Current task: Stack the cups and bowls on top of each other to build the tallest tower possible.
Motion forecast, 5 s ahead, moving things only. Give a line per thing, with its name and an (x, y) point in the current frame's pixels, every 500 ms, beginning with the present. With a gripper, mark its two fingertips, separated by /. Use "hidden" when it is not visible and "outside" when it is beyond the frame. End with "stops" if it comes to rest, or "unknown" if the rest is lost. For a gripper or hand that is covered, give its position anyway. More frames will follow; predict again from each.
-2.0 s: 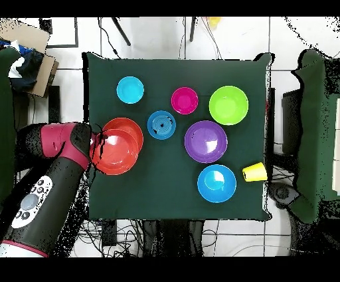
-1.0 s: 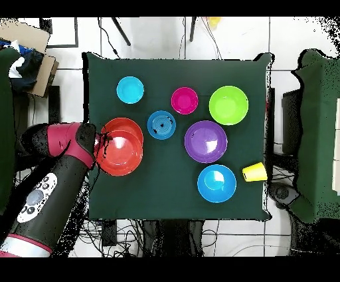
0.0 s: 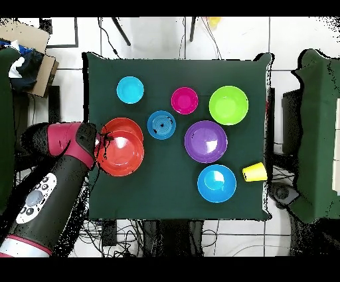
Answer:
red shallow bowl: (121, 153) (112, 161) (105, 157) (99, 150) (97, 147) (100, 149) (103, 151) (104, 152) (104, 152) (108, 147) (113, 147)
gripper: (111, 133)/(111, 133) (105, 139)/(105, 139) (96, 134)/(96, 134) (92, 128)/(92, 128) (90, 125)/(90, 125) (94, 127)/(94, 127) (96, 129)/(96, 129) (98, 130)/(98, 130) (98, 130)/(98, 130) (101, 126)/(101, 126) (107, 124)/(107, 124)

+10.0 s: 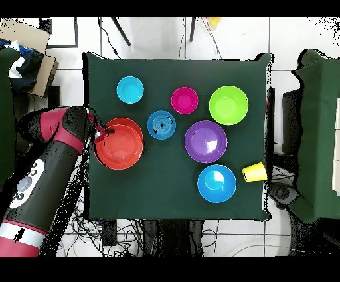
red shallow bowl: (119, 147) (119, 147) (119, 147) (119, 147) (122, 147) (122, 147) (122, 147) (122, 147) (122, 147) (128, 135) (132, 135)
gripper: (112, 126)/(112, 126) (112, 126)/(112, 126) (112, 126)/(112, 126) (112, 126)/(112, 126) (110, 122)/(115, 130) (110, 122)/(115, 130) (110, 121)/(115, 130) (110, 121)/(116, 129) (110, 121)/(115, 129) (107, 119)/(112, 128) (105, 118)/(111, 127)

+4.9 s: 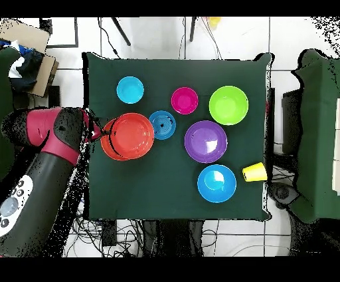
gripper: (105, 118)/(111, 127) (105, 118)/(111, 128) (106, 119)/(112, 129) (107, 119)/(113, 129) (109, 120)/(115, 130) (112, 121)/(117, 131) (116, 125)/(122, 134) (121, 127)/(126, 136) (128, 126)/(133, 136) (134, 125)/(139, 135) (136, 124)/(141, 134)

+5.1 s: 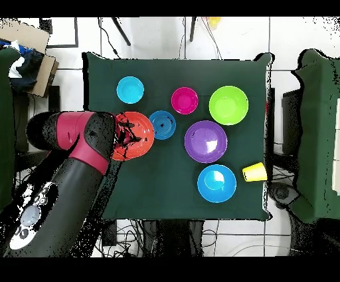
gripper: (136, 124)/(141, 134) (136, 121)/(142, 131) (141, 123)/(147, 133) (148, 123)/(154, 133) (156, 121)/(162, 131) (161, 119)/(167, 130) (161, 121)/(168, 130) (163, 123)/(170, 132) (164, 125)/(170, 134) (164, 123)/(171, 132) (163, 118)/(171, 127)

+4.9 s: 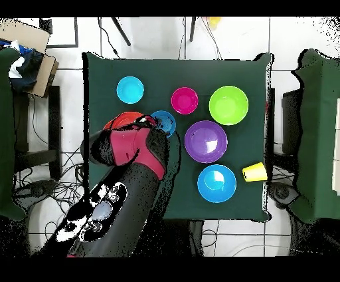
gripper: (163, 119)/(171, 128) (165, 118)/(172, 127) (167, 124)/(174, 132) (167, 126)/(174, 135) (164, 125)/(171, 134) (164, 125)/(171, 133) (164, 125)/(171, 133) (164, 125)/(171, 133) (169, 129)/(176, 137) (175, 139)/(182, 148) (173, 146)/(180, 154)

